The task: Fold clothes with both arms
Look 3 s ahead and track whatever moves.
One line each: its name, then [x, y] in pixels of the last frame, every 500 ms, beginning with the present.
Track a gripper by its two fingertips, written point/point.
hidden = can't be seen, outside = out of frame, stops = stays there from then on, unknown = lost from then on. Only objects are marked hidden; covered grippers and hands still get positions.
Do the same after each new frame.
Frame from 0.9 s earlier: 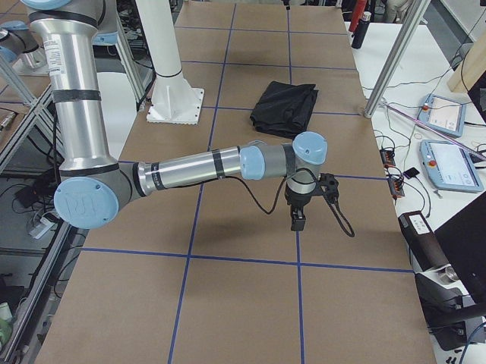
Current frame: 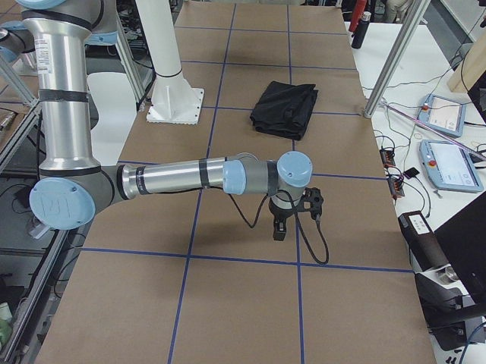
robot's right gripper: [276, 210]/[276, 236] [269, 218]/[267, 244] [263, 226]/[262, 252] [257, 233]/[254, 260] stops

